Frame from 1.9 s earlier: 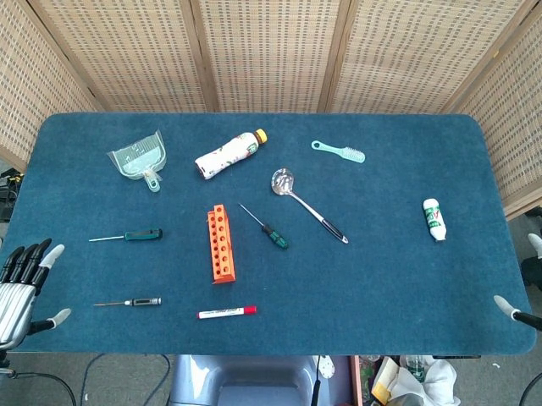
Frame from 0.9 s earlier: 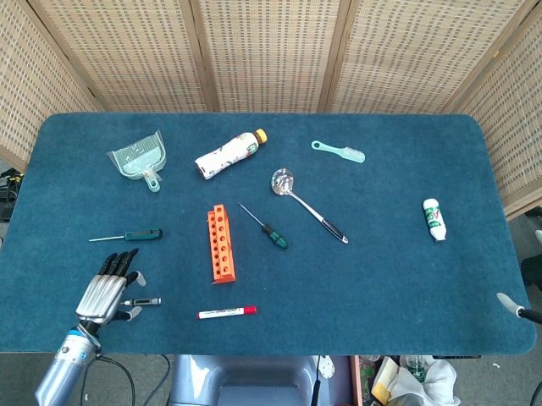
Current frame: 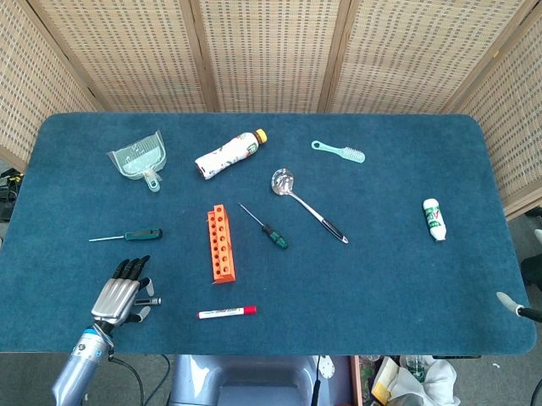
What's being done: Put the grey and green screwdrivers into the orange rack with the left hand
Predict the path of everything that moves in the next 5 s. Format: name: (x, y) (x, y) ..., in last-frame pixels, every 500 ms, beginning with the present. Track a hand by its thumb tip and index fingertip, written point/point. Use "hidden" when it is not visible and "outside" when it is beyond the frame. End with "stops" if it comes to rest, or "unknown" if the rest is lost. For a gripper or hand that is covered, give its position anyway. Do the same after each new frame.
grey screwdriver: (132, 303) (132, 303) (134, 288) (145, 268) (187, 250) (215, 252) (221, 252) (224, 251) (226, 251) (226, 256) (226, 259)
left robot hand: (149, 308)/(152, 294) (151, 308)/(153, 297) (152, 293)/(153, 283) (159, 273)/(158, 262) (190, 254)/(189, 242) (218, 258)/(217, 245) (225, 257)/(224, 244) (227, 256)/(227, 243) (229, 255)/(228, 242) (229, 260)/(229, 247) (229, 263)/(228, 251)

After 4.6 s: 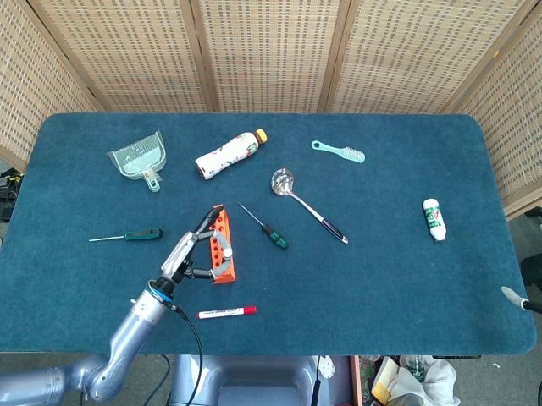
left robot hand: (229, 261)/(229, 249) (229, 264)/(228, 251) (230, 266)/(229, 254) (232, 267)/(232, 255) (231, 272)/(229, 242) (220, 276)/(223, 221) (188, 254)/(225, 243) (204, 258)/(233, 256) (208, 257)/(234, 258) (205, 259)/(228, 262) (195, 251)/(219, 248)

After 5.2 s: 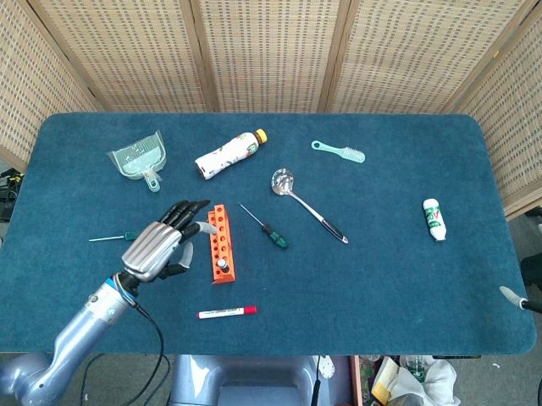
green screwdriver: (130, 236) (130, 236) (130, 236) (130, 236) (130, 236) (130, 236) (145, 223) (160, 213) (182, 210) (200, 204) (209, 202)
left robot hand: (190, 243)/(216, 231) (150, 248)/(157, 200) (146, 245)/(148, 217) (147, 245)/(147, 222) (150, 243)/(149, 224) (150, 240)/(149, 227) (155, 229)/(153, 214) (163, 220)/(163, 204) (184, 217)/(185, 199) (202, 208)/(202, 190) (212, 206)/(212, 189)
right robot hand: (500, 287)/(540, 225) (498, 288)/(536, 225) (497, 287)/(534, 224) (495, 287)/(532, 224) (495, 286)/(531, 224) (495, 286)/(531, 224) (495, 287)/(530, 225) (494, 287)/(528, 225) (494, 287)/(528, 225) (496, 285)/(533, 223) (500, 283)/(538, 222)

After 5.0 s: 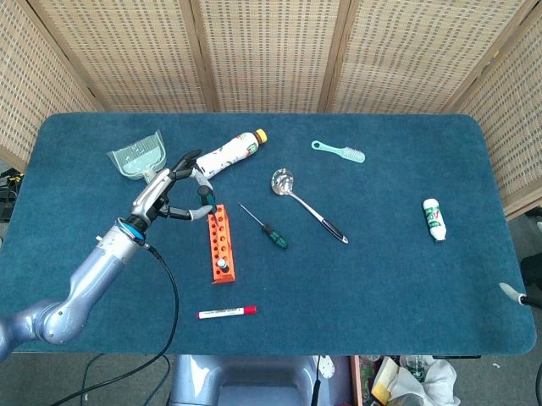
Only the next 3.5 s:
green screwdriver: (209, 202) (213, 203) (214, 205) (215, 209) (214, 221) stops
left robot hand: (212, 206)/(212, 189) (216, 207)/(216, 189) (217, 209)/(217, 192) (218, 214)/(218, 197) (215, 226)/(215, 211) (215, 227)/(215, 211) (213, 228)/(213, 212) (206, 230)/(204, 183)

